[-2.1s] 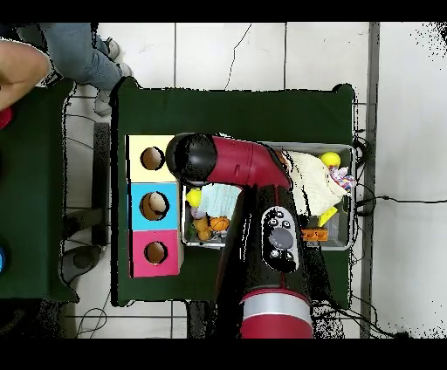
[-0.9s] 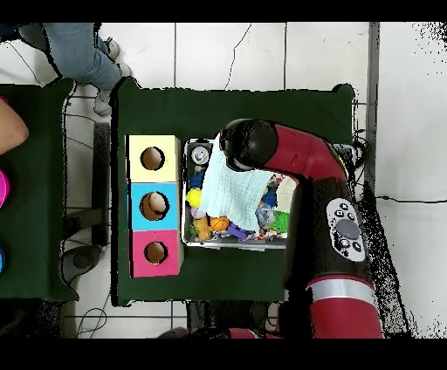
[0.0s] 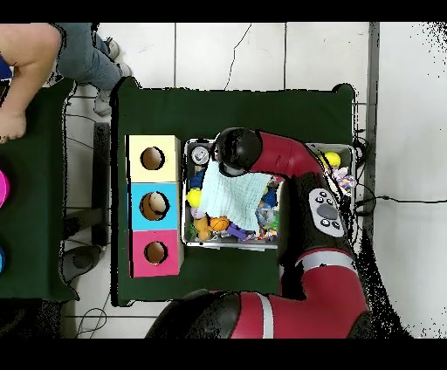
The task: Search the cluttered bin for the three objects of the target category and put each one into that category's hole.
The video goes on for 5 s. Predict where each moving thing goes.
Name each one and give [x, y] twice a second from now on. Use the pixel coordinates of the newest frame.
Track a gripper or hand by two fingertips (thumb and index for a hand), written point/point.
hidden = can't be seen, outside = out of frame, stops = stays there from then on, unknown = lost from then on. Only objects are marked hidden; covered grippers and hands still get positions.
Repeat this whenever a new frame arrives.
light blue cloth: [235, 186] [235, 188] [235, 187] [235, 186] [234, 186] [229, 182] [221, 168] [226, 152] [246, 157] [259, 171] [261, 177]
gripper: [218, 153]/[232, 154] [215, 153]/[228, 153] [214, 147]/[225, 148] [220, 148]/[220, 148] [217, 147]/[217, 147] [202, 141]/[202, 141] [206, 127]/[206, 127] [226, 128]/[226, 128] [251, 148]/[251, 148] [262, 165]/[262, 165] [259, 174]/[259, 174]

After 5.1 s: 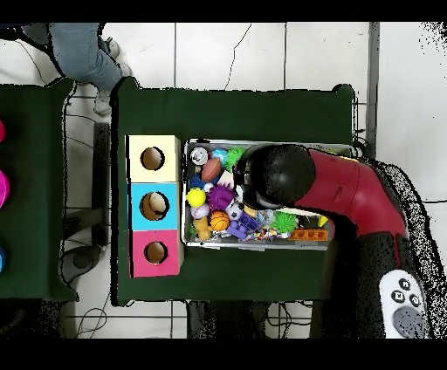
light blue cloth: [262, 179] [260, 181] [272, 180] [283, 179] [284, 182] [285, 182] [286, 177] [282, 175] [278, 175] stops
gripper: [260, 173]/[260, 173] [277, 174]/[277, 174] [302, 176]/[302, 176] [304, 170]/[304, 170] [305, 169]/[305, 169] [299, 175]/[299, 175] [283, 181]/[299, 184] [286, 181]/[301, 184] [280, 184]/[296, 187] [262, 181]/[277, 182] [237, 157]/[253, 158]

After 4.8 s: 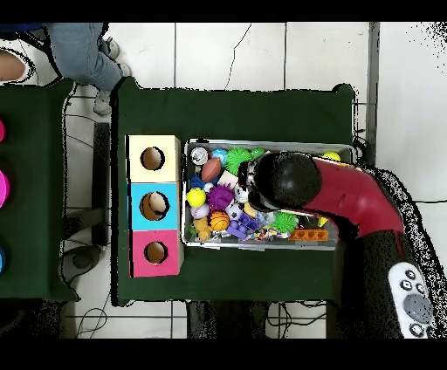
magenta bowl: [0, 188] [0, 188] [0, 188] hidden hidden hidden [0, 211] [0, 200] hidden hidden [15, 44]
human hand: outside outside outside [0, 215]/[2, 222] [0, 247]/[0, 253] [0, 251]/[1, 259] [0, 200]/[8, 214] [0, 182]/[10, 191] [0, 107]/[0, 116] [0, 71]/[0, 80] outside
gripper: [246, 169]/[262, 170] [233, 144]/[249, 144] [235, 122]/[250, 123] [239, 115]/[253, 116] [243, 115]/[258, 117] [254, 120]/[269, 122] [270, 119]/[285, 122] [275, 130]/[288, 133] [270, 148]/[280, 150] [273, 152]/[273, 152] [267, 154]/[267, 154]

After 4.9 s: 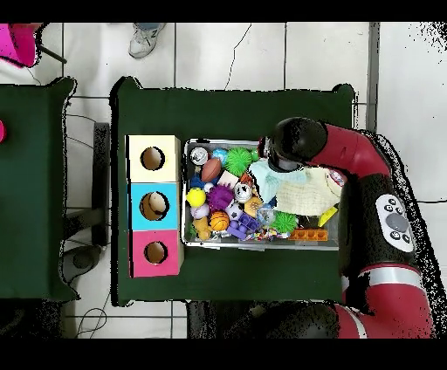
light blue cloth: [277, 175] [277, 175] [278, 175] [276, 174] [272, 172] [270, 171] [269, 171] [265, 171] [254, 168] [246, 182] [243, 194]
gripper: [268, 153]/[268, 153] [263, 156]/[276, 157] [268, 155]/[281, 157] [262, 155]/[275, 157] [258, 155]/[261, 155] [260, 155]/[260, 155] [260, 154]/[260, 154] [257, 150]/[257, 150] [253, 150]/[253, 150] [251, 165]/[251, 165] [248, 178]/[248, 178]

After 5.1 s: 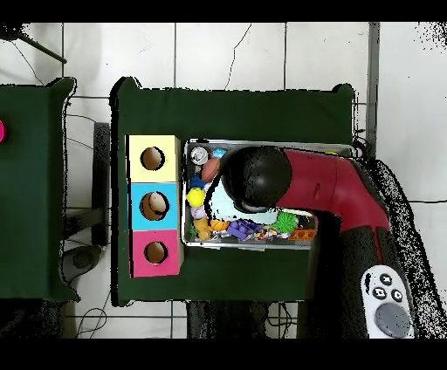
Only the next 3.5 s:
light blue cloth: [242, 197] [234, 191] [234, 141] [255, 96] [256, 95] [256, 94] [253, 94] [251, 94]
green and orange caterpillar toy: hidden hidden [237, 118] [262, 74] [263, 72] [262, 72] [259, 71] [256, 71]
gripper: [248, 178]/[248, 178] [240, 171]/[240, 171] [247, 116]/[247, 116] [271, 80]/[271, 80] [272, 82]/[272, 82] [266, 81]/[266, 81] [264, 80]/[264, 80] [259, 79]/[259, 79]

